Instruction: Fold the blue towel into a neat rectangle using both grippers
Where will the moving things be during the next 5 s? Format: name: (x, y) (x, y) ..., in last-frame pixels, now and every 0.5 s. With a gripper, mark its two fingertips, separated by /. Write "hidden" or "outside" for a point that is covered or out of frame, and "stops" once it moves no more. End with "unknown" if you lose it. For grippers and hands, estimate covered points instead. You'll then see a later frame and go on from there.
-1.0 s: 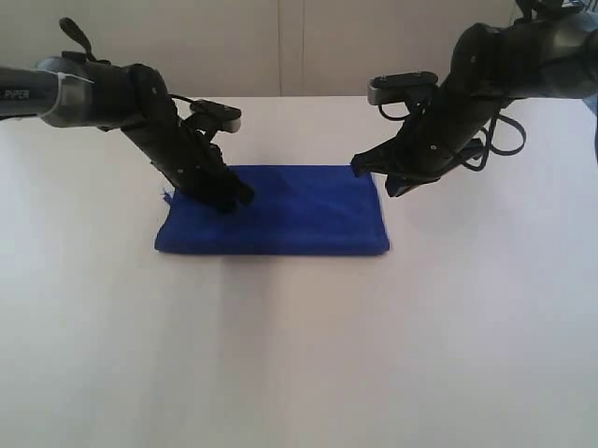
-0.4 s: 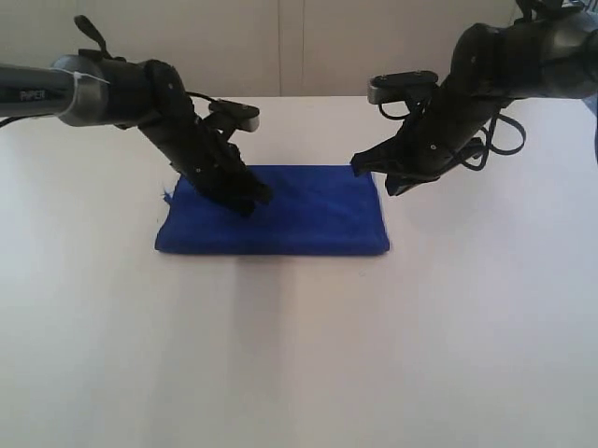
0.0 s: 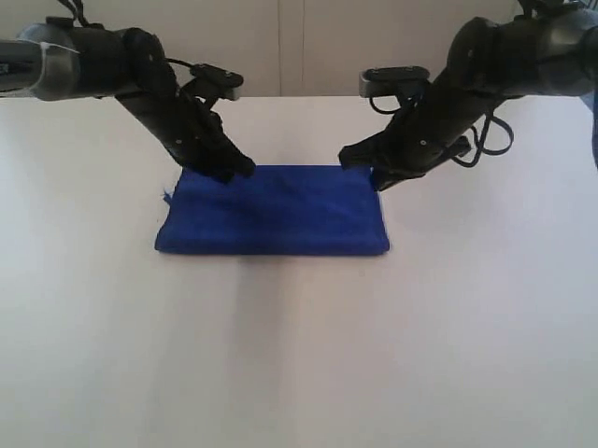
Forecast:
robot's left gripper: (227, 177)/(230, 178) (209, 189)/(211, 190) (203, 197)/(206, 198) (199, 198)/(201, 198) (194, 171)/(197, 172) (133, 204)/(136, 204) (11, 191)/(15, 190) outside outside stops
robot's right gripper: (370, 185)/(370, 185) (299, 192)/(300, 192) (287, 211)/(287, 211) (291, 209)/(291, 209) (306, 180)/(306, 180) (418, 189)/(418, 189) (530, 191)/(531, 191) outside outside outside outside

